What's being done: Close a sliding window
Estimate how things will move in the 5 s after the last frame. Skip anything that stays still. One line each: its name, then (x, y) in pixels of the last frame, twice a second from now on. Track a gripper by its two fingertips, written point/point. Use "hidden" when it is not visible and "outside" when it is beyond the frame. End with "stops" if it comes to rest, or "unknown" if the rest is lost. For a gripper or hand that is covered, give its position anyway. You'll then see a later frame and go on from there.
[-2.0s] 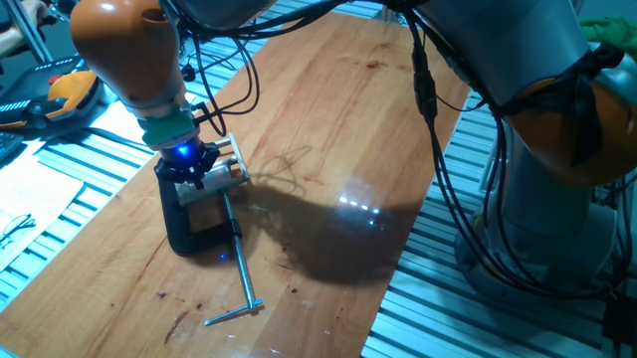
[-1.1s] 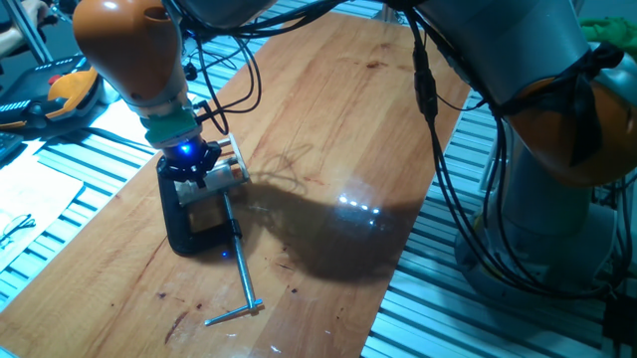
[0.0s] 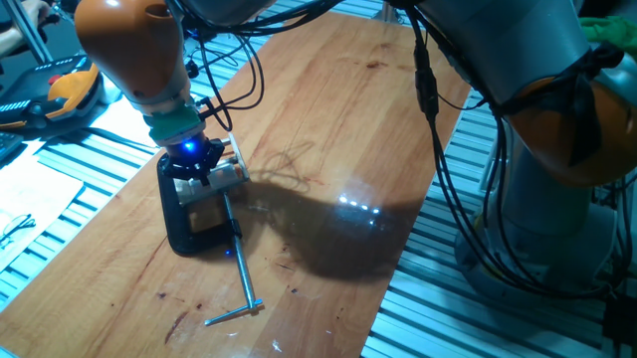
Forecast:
gripper: (202, 179)/(202, 179) (204, 178)/(204, 178) (206, 177)/(206, 177) (207, 177)/(207, 177) (207, 177)/(207, 177) (206, 177)/(206, 177) (200, 168)/(200, 168) (204, 156)/(204, 156) stops

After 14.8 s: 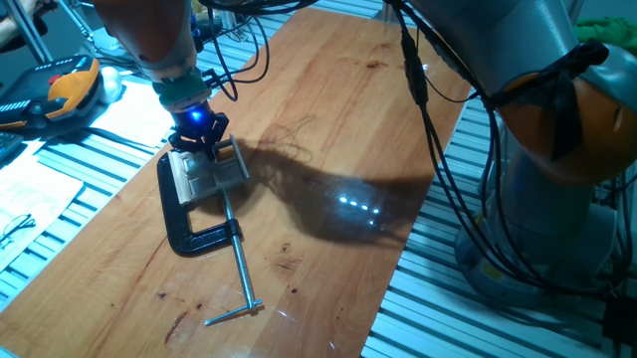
gripper: (208, 154)/(208, 154) (209, 154)/(209, 154) (210, 154)/(210, 154) (211, 153)/(211, 153) (212, 153)/(212, 153) (209, 152)/(209, 152) (195, 156)/(195, 156) stops

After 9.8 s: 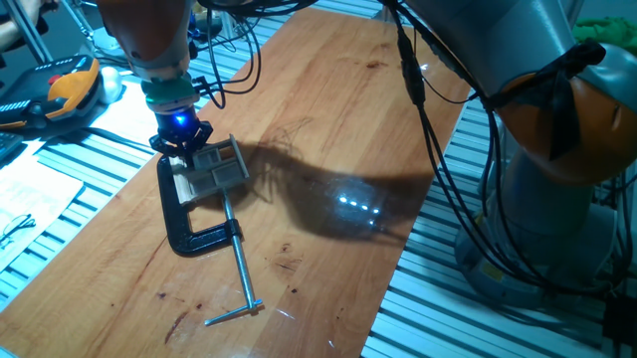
small gray sliding window pane: (207, 159) (208, 159) (210, 159) (211, 158) (213, 157) (215, 156) (218, 156) stops
gripper: (187, 161)/(187, 161) (188, 161)/(188, 161) (190, 161)/(190, 161) (192, 161)/(192, 161) (194, 160)/(194, 160) (197, 159)/(197, 159) stops

